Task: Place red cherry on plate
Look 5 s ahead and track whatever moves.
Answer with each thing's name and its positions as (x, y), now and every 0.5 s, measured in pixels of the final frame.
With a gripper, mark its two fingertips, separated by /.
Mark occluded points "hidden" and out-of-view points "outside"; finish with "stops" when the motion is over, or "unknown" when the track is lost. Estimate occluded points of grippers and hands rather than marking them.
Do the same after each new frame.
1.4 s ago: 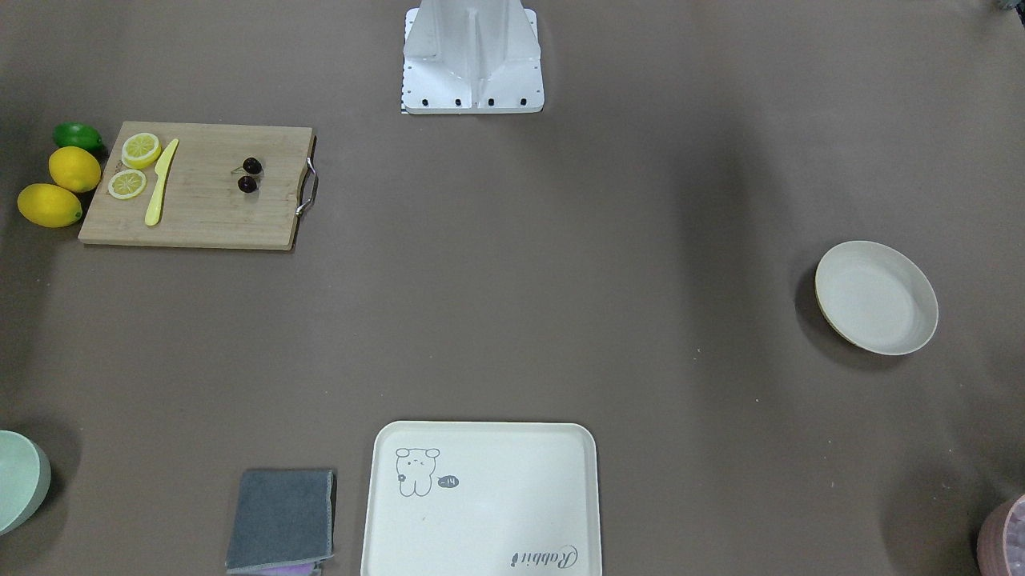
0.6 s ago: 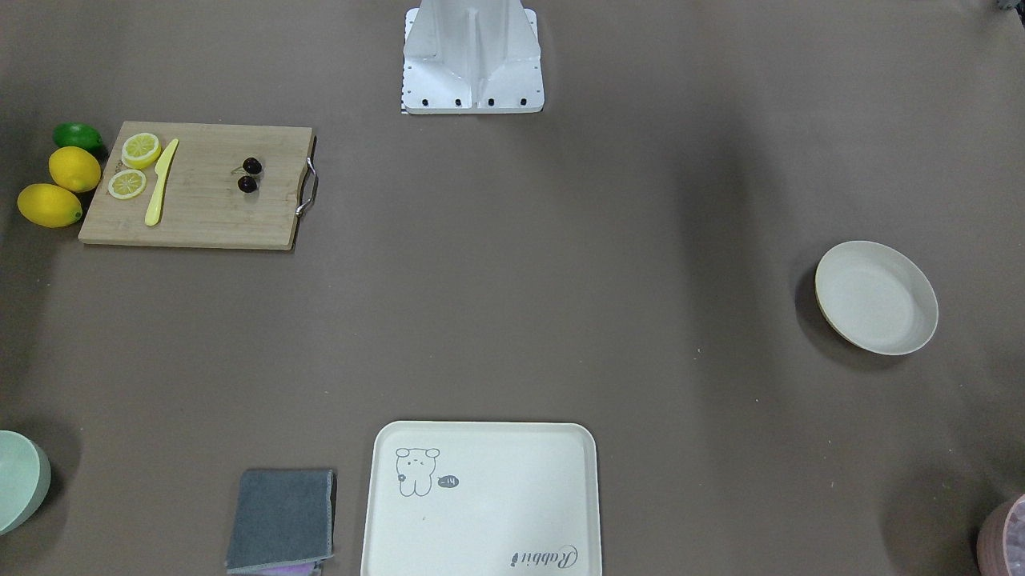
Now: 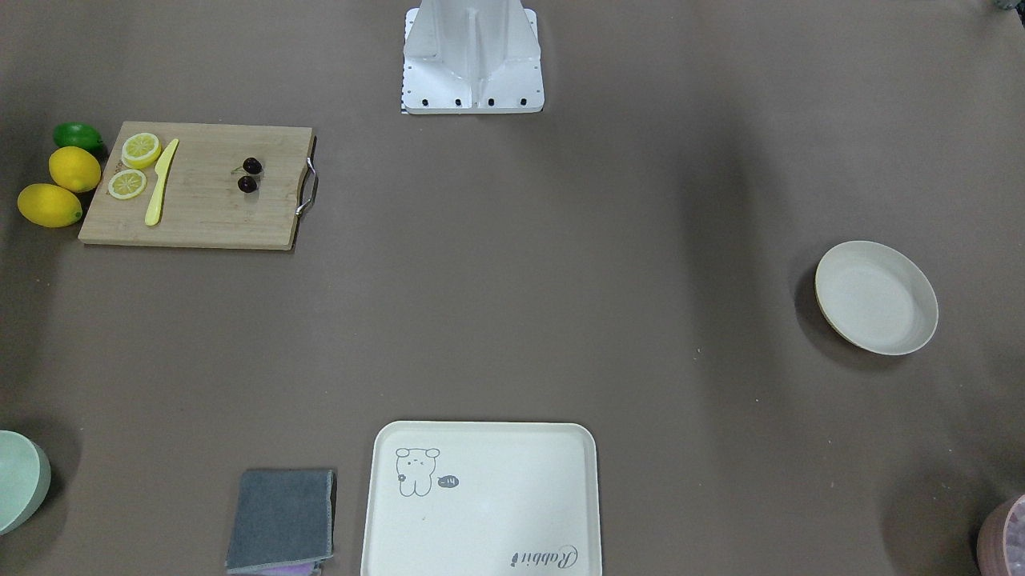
round cream plate: (876, 298) (876, 298) (876, 298) (876, 298) (876, 298) (876, 298) (876, 298) (876, 298) (867, 290) (826, 296) (756, 315)
robot's left gripper: outside outside outside outside outside/(985, 279) (982, 290)/(934, 284) (953, 286)/(907, 279) (940, 286)/(908, 281) (921, 285)/(918, 285) (926, 299)/(923, 299) (842, 312)/(840, 311)

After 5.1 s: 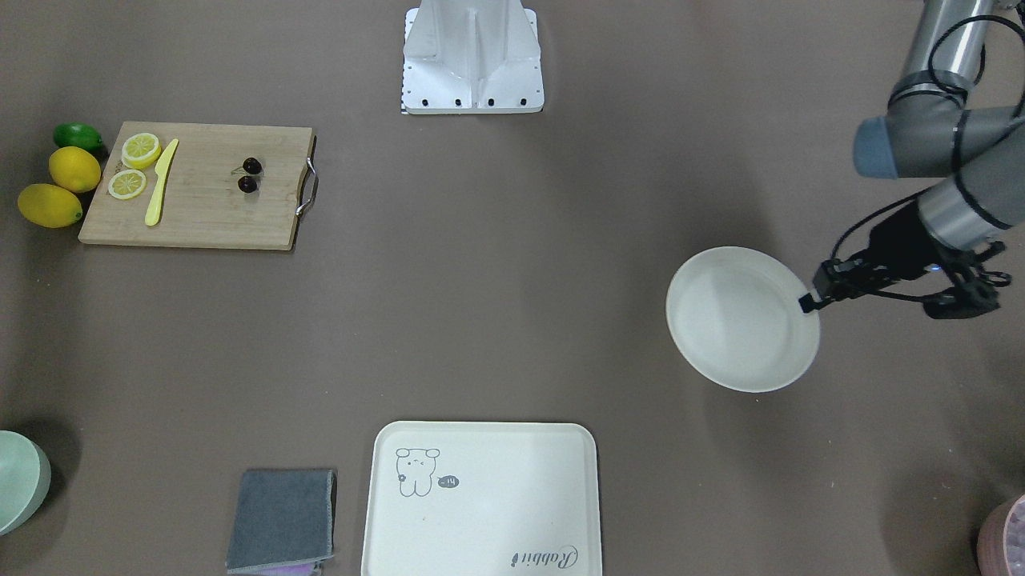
round cream plate: (743, 318) (624, 294) (506, 270) (473, 265) stops
pair of dark red cherries: (248, 174) (248, 174) (248, 174) (248, 174) (248, 174) (248, 174) (248, 174) (248, 174) (251, 175) (295, 190) (338, 204)
robot's left gripper: (804, 308)/(801, 308) (601, 276)/(598, 276) (533, 250)/(531, 250) (549, 253)/(526, 254) (627, 275)/(575, 269) (701, 303)/(645, 300) (740, 313)/(681, 310) (746, 313)/(688, 311) (747, 311)/(689, 310) (747, 311)/(689, 309) (791, 323)/(730, 320)
robot's right gripper: outside outside outside (77, 183)/(7, 189) (135, 142)/(71, 146) (218, 160)/(162, 158) (262, 174)/(211, 172) (267, 183)/(226, 182) (262, 192)/(234, 191) (249, 193)/(237, 192) (301, 199)/(287, 199)

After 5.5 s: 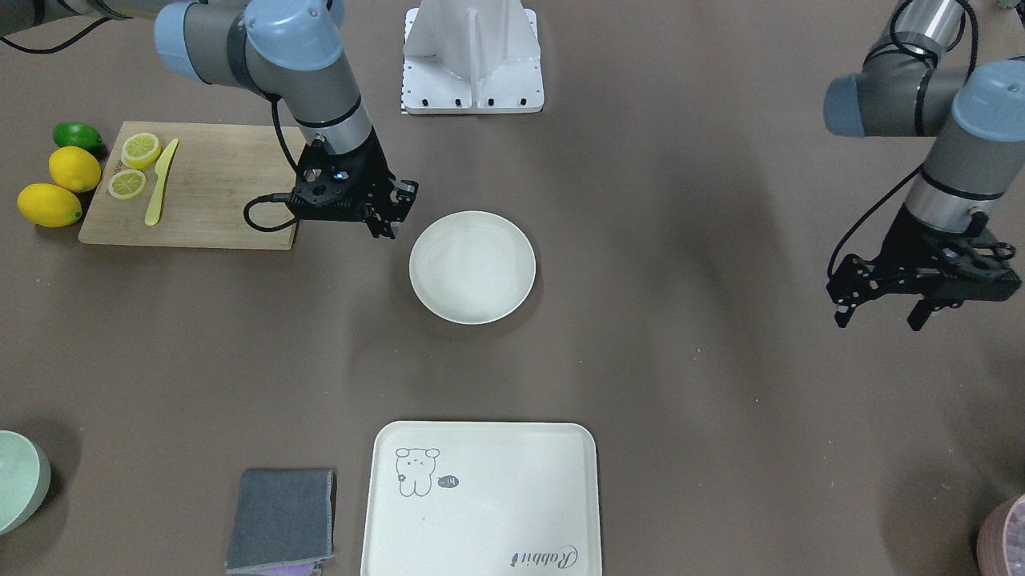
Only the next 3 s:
pair of dark red cherries: (383, 219) (414, 238) (444, 257) (461, 267) stops
robot's left gripper: (902, 328)/(835, 324) (1020, 303)/(949, 300) outside/(1001, 277) outside outside outside outside
robot's right gripper: (391, 238)/(377, 237) (440, 271)/(427, 270) (467, 280)/(450, 280) (453, 275)/(400, 270) (158, 273)/(76, 272) outside outside

